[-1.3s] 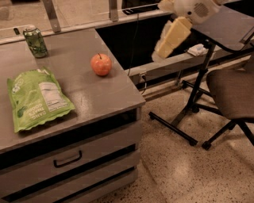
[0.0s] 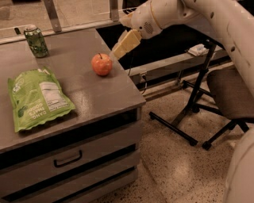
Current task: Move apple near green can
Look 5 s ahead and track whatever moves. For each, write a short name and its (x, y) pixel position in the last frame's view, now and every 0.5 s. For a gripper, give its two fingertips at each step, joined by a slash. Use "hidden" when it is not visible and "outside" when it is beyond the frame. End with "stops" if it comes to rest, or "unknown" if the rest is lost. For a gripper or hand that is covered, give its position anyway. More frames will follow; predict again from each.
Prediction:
red apple: (102, 65) (102, 65) (102, 65) (102, 65) (102, 65) (99, 68) (98, 67) (95, 66) (88, 61) (90, 55) (91, 49)
robot gripper with yellow fingers: (112, 57)/(121, 20) (108, 76)/(117, 44) (105, 82)/(113, 51) (102, 80)/(110, 50) (100, 79)/(106, 50) (97, 74)/(98, 57) (96, 73)/(97, 57) (94, 72)/(95, 56) (87, 67)/(88, 52) (88, 62)/(89, 46) (88, 56)/(90, 39)

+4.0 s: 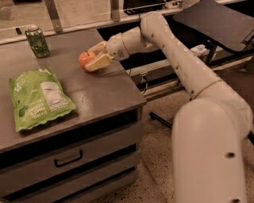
red apple: (88, 61) (90, 55) (91, 49) (92, 43) (85, 41) (75, 42) (66, 44) (59, 45) (58, 46) (56, 47) (54, 49)
robot gripper with yellow fingers: (87, 67)/(88, 52) (88, 62)/(89, 46) (88, 56)/(90, 39) (89, 50)/(92, 33) (82, 48)/(85, 32) (71, 48)/(75, 33) (62, 50)/(66, 35) (55, 51)/(60, 37) (53, 52)/(58, 37) (52, 53)/(57, 38) (51, 57)/(56, 40)

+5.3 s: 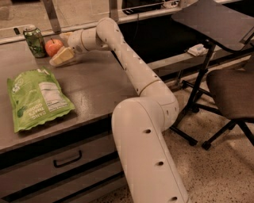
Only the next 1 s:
robot gripper with yellow fingers: (52, 63)/(61, 35) (57, 56)/(71, 21) (68, 44)/(84, 7)

